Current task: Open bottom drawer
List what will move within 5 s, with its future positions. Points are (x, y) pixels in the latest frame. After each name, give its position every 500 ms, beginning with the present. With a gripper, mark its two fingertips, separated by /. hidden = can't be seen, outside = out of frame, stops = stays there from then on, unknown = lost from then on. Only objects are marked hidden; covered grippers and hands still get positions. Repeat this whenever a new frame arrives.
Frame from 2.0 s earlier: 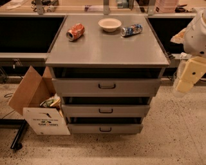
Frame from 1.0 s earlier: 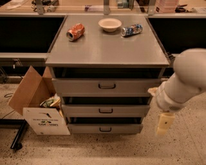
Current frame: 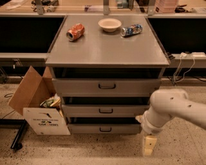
robot gripper with yellow fingers: (136, 118)/(147, 156) (126, 128)/(138, 162) (119, 136)/(131, 164) (119, 136)/(131, 164) (122, 134)/(133, 160) (123, 130)/(132, 157) (121, 128)/(130, 154) (121, 127)/(130, 154) (121, 126)/(130, 153) (121, 125)/(129, 151) (121, 124)/(127, 150)

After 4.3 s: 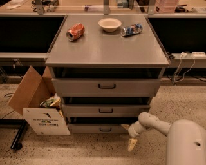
grey drawer with black handle: (105, 126) (105, 126) (105, 126) (105, 126) (105, 127) (105, 128) (105, 130) (106, 132) stops
robot gripper with yellow fingers: (121, 125)/(129, 151) (121, 124)/(128, 150) (120, 123)/(126, 149) (120, 123)/(125, 147) (120, 125)/(123, 144) (120, 127)/(122, 141) (121, 131)/(121, 140) (121, 131)/(122, 143) (121, 123)/(126, 149) (121, 130)/(125, 150) (122, 135)/(125, 151)

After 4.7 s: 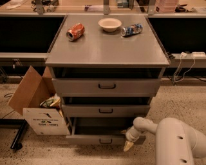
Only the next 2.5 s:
grey drawer with black handle: (106, 132) (106, 133) (106, 135) stops
robot gripper with yellow fingers: (121, 132)/(125, 151) (122, 136)/(125, 151) (123, 140)/(125, 150) (124, 141)/(126, 151) (124, 139)/(127, 154) (124, 137)/(128, 157)

